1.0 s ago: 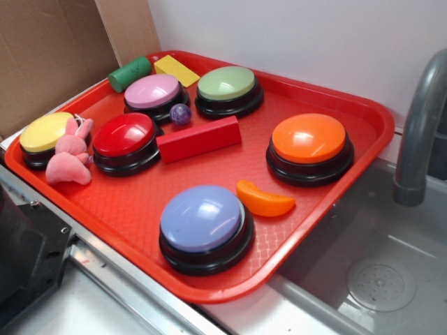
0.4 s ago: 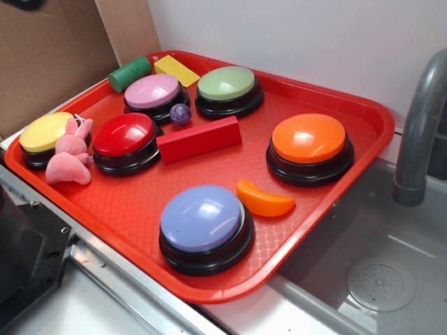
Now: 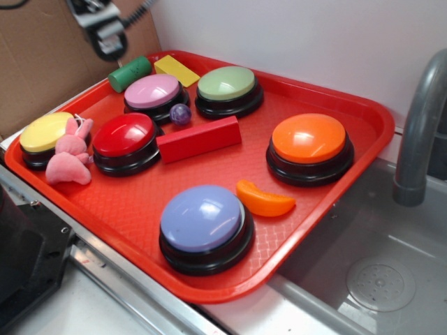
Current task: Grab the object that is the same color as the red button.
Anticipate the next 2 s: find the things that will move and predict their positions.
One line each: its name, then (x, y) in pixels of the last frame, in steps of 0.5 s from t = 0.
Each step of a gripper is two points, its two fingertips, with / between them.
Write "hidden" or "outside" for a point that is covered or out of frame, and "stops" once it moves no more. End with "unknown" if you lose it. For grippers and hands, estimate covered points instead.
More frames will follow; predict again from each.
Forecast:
red rectangular block: (200, 140) (200, 140) (194, 127) (186, 112) (178, 97)
robot's right gripper: (95, 30)/(117, 54) (165, 78)/(181, 107) (191, 122)/(208, 151) (201, 146)/(212, 165) (189, 132)/(200, 146)

